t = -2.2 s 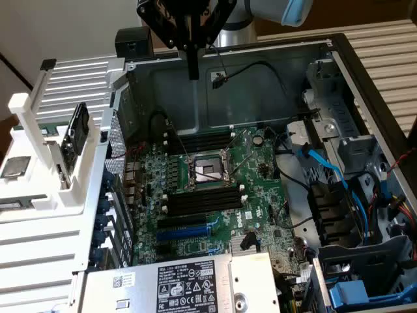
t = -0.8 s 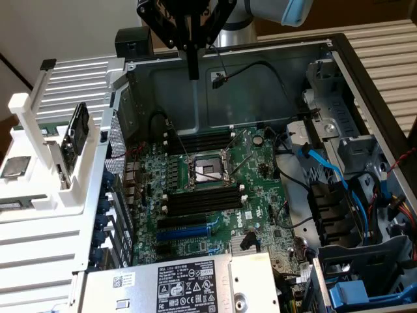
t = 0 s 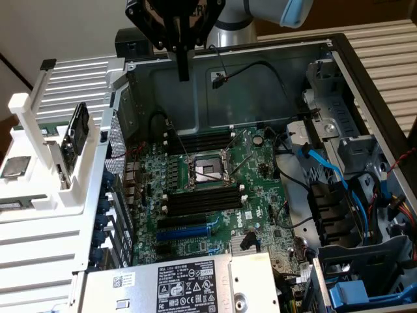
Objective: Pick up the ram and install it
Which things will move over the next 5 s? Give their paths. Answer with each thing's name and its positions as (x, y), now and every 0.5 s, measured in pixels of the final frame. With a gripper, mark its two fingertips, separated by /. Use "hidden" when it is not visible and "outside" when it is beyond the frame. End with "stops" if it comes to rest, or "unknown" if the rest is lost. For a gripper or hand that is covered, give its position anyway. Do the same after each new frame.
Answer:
black robot gripper: (182, 81)/(187, 80) (167, 82)/(172, 82) (150, 84)/(155, 84) (131, 86)/(136, 85) (115, 88)/(120, 87) (98, 89)/(104, 89) (80, 91)/(86, 91) (63, 93)/(68, 92) (45, 95)/(50, 94) (27, 97)/(33, 96) (12, 99)/(17, 98)

